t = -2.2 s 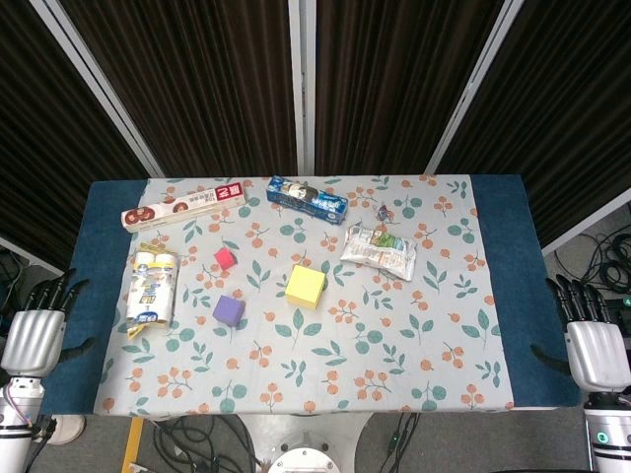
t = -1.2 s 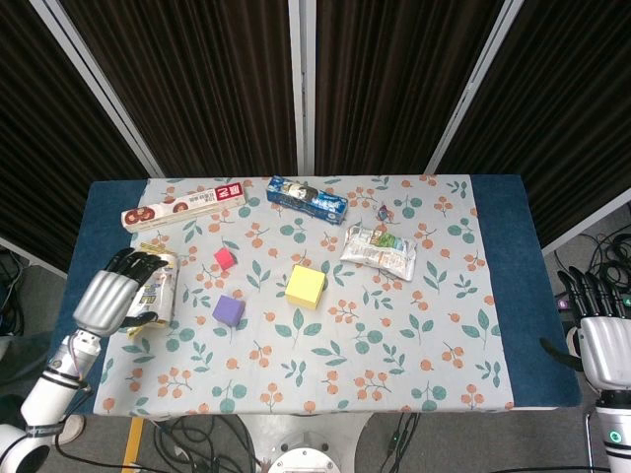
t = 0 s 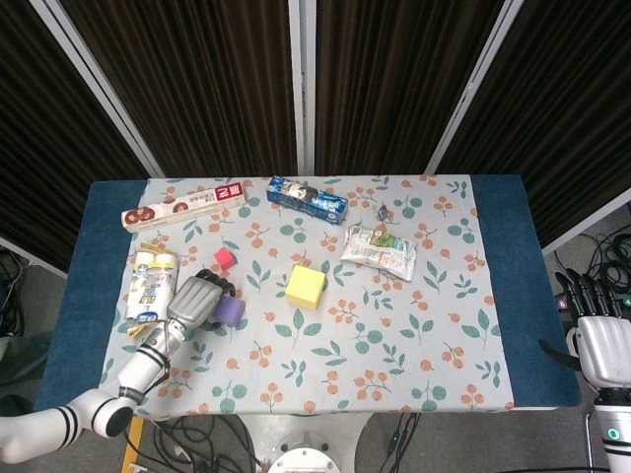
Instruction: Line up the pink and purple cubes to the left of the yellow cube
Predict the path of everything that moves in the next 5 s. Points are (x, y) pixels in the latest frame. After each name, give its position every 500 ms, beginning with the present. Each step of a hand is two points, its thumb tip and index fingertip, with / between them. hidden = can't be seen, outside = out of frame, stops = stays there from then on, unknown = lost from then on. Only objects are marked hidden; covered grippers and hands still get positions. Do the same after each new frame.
purple cube: (229, 310) (236, 295) (254, 276) (273, 274) (281, 281) (284, 285) stops
left robot hand: (219, 324)/(233, 294) (227, 308)/(236, 281) (246, 289)/(253, 261) (265, 287)/(273, 260) (275, 293)/(282, 267) (277, 299)/(288, 265) (270, 295)/(285, 254) (259, 284)/(276, 237) (274, 289)/(294, 242) (249, 282)/(262, 237) (218, 275)/(225, 241)
right robot hand: (540, 341)/(556, 274) (541, 341)/(557, 274) (542, 340)/(555, 272) (542, 339)/(556, 270) (543, 338)/(558, 270) (544, 337)/(560, 270) (545, 337)/(561, 270) (545, 336)/(562, 270) (552, 338)/(570, 272) stops

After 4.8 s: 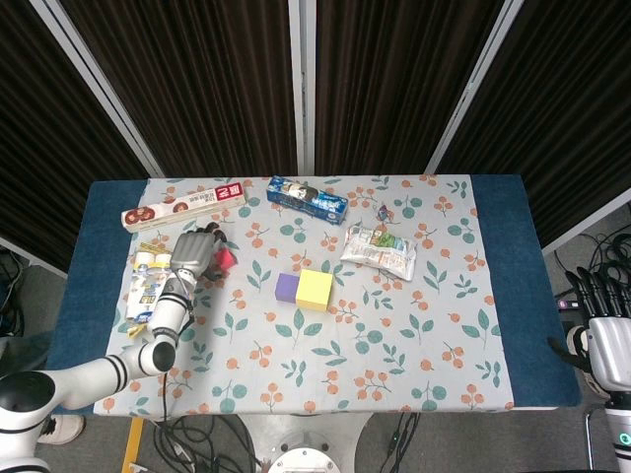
pink cube: (225, 258) (225, 258) (224, 257) (228, 257) (250, 279) (271, 278) (272, 280) stops
left robot hand: (217, 278)/(225, 240) (219, 272)/(225, 243) (219, 270)/(225, 245) (221, 271)/(229, 246) (247, 290)/(254, 269) (268, 288)/(277, 267) (268, 290)/(278, 270) (267, 292)/(280, 268) (262, 291)/(279, 261) (250, 284)/(265, 249) (264, 284)/(280, 246)
right robot hand: (549, 339)/(567, 273) (551, 338)/(570, 272) (551, 337)/(570, 272) (551, 337)/(570, 271) (551, 339)/(570, 272) (555, 341)/(577, 275) (558, 341)/(579, 275) stops

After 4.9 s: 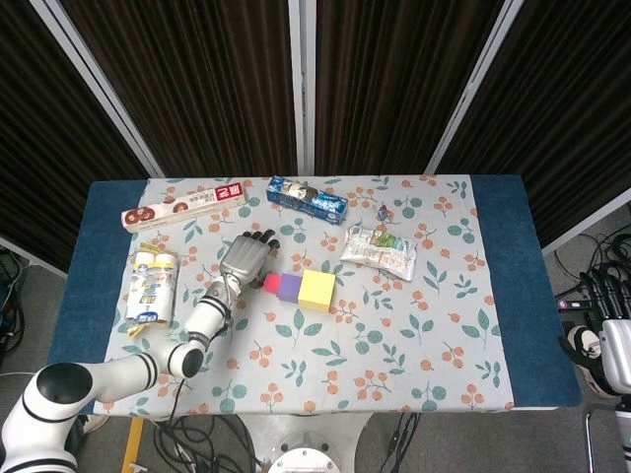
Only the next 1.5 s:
left robot hand: (262, 284)/(278, 245) (269, 287)/(288, 249) (229, 268)/(239, 224) (137, 280)/(132, 230)

